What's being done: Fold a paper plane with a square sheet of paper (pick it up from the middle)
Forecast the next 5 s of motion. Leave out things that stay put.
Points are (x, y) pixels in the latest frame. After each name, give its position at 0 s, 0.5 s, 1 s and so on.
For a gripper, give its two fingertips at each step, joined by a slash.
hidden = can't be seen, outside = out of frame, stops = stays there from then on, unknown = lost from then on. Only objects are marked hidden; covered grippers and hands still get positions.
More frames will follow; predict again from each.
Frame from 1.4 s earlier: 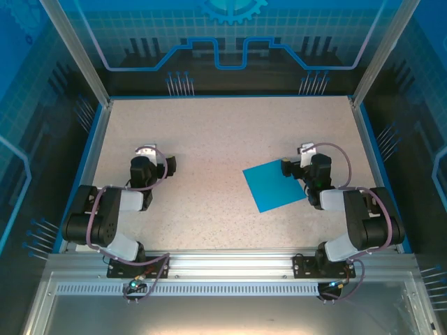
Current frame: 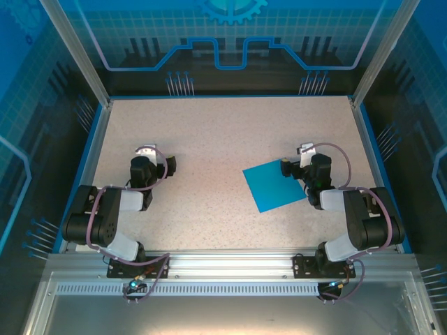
robot's left gripper: (147, 158)/(170, 157) (147, 158)/(170, 157) (148, 157)/(171, 157) (140, 152)/(164, 148) (162, 172)/(179, 162) (174, 192)/(191, 184) (175, 195)/(192, 187) (197, 200)/(216, 197) (215, 197)/(236, 196) stops
robot's right gripper: (285, 160)/(308, 155) (285, 160)/(308, 155) (285, 160)/(308, 155) (292, 142)/(317, 143) (252, 189)/(269, 187) (251, 207)/(269, 207) (234, 203)/(253, 201) (253, 183)/(277, 181) (259, 184)/(283, 183) (256, 184)/(279, 183) (255, 185)/(278, 184)

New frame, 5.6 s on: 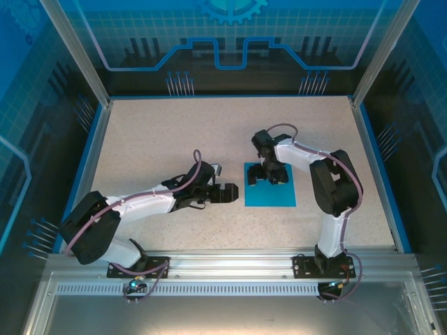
blue paper sheet: (270, 184) (270, 184) (269, 184) (269, 185) (256, 180) (247, 186) (260, 189) (266, 190) stops
robot's left gripper: (216, 194)/(236, 194) (222, 195)/(242, 195) (221, 195)/(242, 195) (219, 194)/(240, 195) (208, 188)/(230, 187) (210, 187)/(231, 185) (213, 191)/(234, 190) (217, 193)/(238, 192) (223, 192)/(244, 192) stops
robot's right gripper: (254, 184)/(276, 183) (257, 186)/(280, 185) (258, 187)/(277, 185) (264, 187)/(273, 186) (249, 180)/(257, 181) (248, 188)/(256, 190) (262, 189)/(276, 192) (270, 191)/(284, 193) stops

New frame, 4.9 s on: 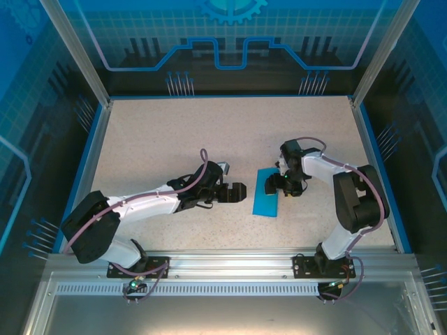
robot's left gripper: (224, 193)/(244, 193) (224, 193)/(244, 193) (226, 191)/(246, 191) (228, 191)/(245, 191) (229, 190)/(244, 189) (231, 189)/(245, 189) (245, 187)/(252, 187) (259, 190)/(259, 190) (259, 192)/(259, 191) stops
robot's right gripper: (268, 194)/(285, 195) (269, 194)/(285, 195) (269, 194)/(285, 195) (269, 194)/(285, 195) (269, 194)/(285, 195) (269, 194)/(286, 195) (269, 194)/(286, 195) (269, 195)/(286, 195) (269, 195)/(286, 195) (269, 194)/(286, 195) (271, 179)/(278, 181)

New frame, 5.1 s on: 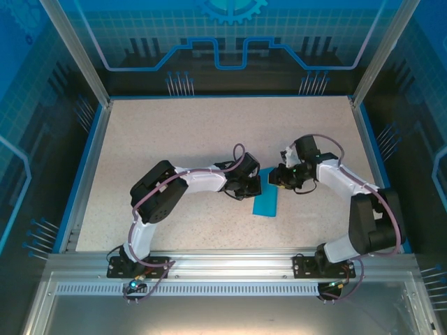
robot's right gripper: (269, 182)/(273, 184) (270, 192)/(274, 195) (271, 194)/(275, 197) (271, 191)/(276, 194) (273, 199)/(278, 203) (269, 206)/(274, 209) (270, 206)/(275, 209) (269, 213)/(274, 217) (276, 185)/(280, 188) (275, 189)/(279, 193) (274, 178)/(279, 181)

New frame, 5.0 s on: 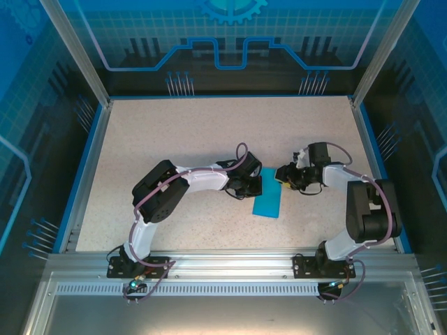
robot's left gripper: (258, 195)/(259, 194) (258, 195)/(259, 194) (258, 195)/(259, 194) (258, 195)/(259, 195) (258, 195)/(259, 195) (258, 195)/(259, 195) (258, 197)/(258, 197) (249, 200)/(250, 200) (242, 195)/(243, 195) (239, 192)/(240, 192) (238, 193)/(239, 193)
robot's right gripper: (275, 178)/(279, 182) (273, 180)/(278, 184) (274, 178)/(279, 182) (275, 170)/(280, 174) (277, 173)/(282, 178) (278, 173)/(283, 178) (281, 170)/(290, 176) (272, 188)/(281, 193) (271, 191)/(282, 196) (266, 193)/(277, 198) (267, 193)/(281, 198)

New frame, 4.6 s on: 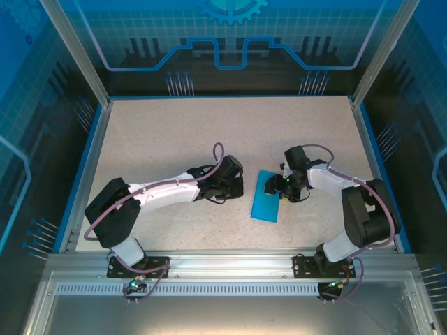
blue paper sheet: (266, 196) (264, 195) (262, 195) (257, 192) (243, 185) (236, 184) (239, 188) stops
robot's left gripper: (239, 191)/(240, 191) (238, 193)/(239, 193) (238, 193)/(239, 193) (233, 192)/(233, 191) (224, 187)/(225, 187) (218, 186)/(219, 186) (227, 193)/(229, 192) (233, 199)/(233, 199) stops
robot's right gripper: (267, 193)/(279, 197) (267, 192)/(280, 198) (258, 193)/(270, 198) (256, 192)/(261, 194) (246, 187)/(247, 187) (232, 183)/(235, 186) (247, 180)/(258, 185) (243, 195)/(247, 197) (240, 208)/(244, 210) (243, 213)/(247, 214) (245, 195)/(248, 197)

